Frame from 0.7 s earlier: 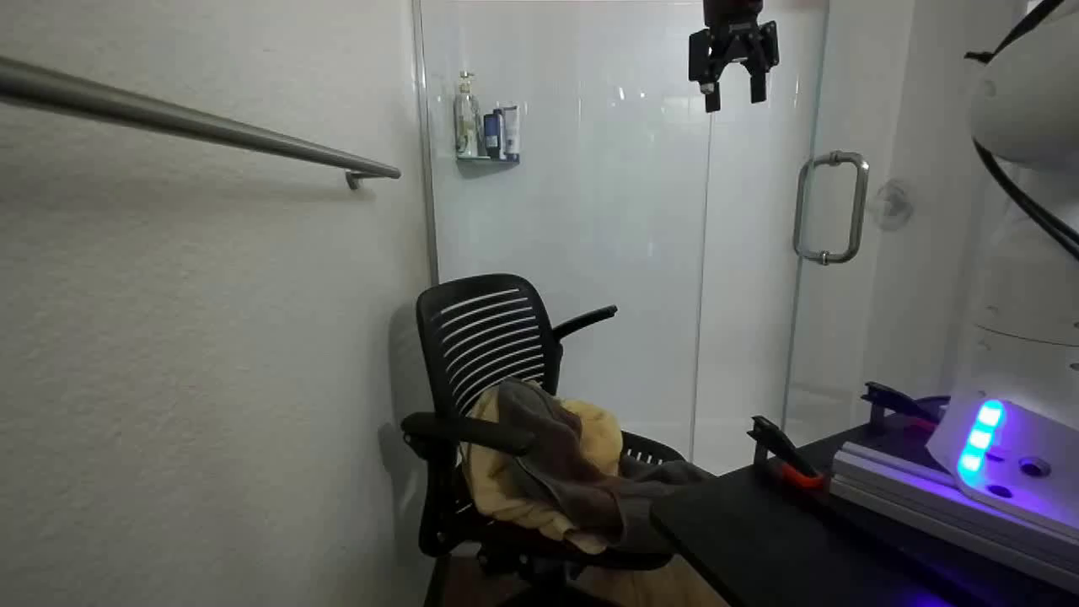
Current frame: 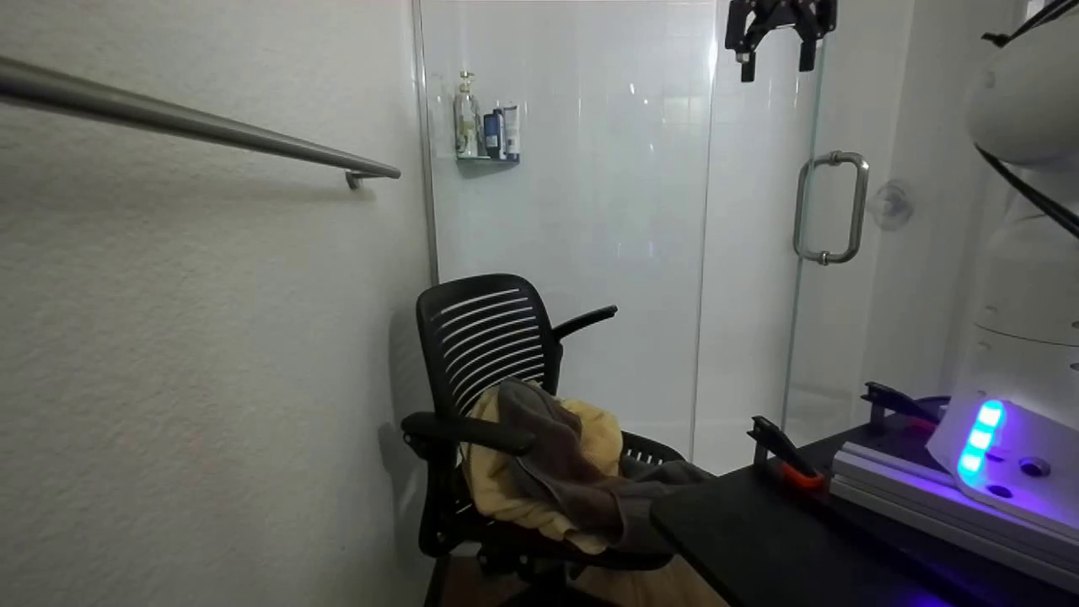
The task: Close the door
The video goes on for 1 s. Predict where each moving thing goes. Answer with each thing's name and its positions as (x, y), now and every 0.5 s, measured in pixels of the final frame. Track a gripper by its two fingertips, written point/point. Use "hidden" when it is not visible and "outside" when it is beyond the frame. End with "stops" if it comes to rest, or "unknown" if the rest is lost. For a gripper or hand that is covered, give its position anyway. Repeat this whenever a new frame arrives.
black robot gripper: (747, 79)/(806, 69) (864, 24)/(947, 15) (883, 20)/(969, 13)

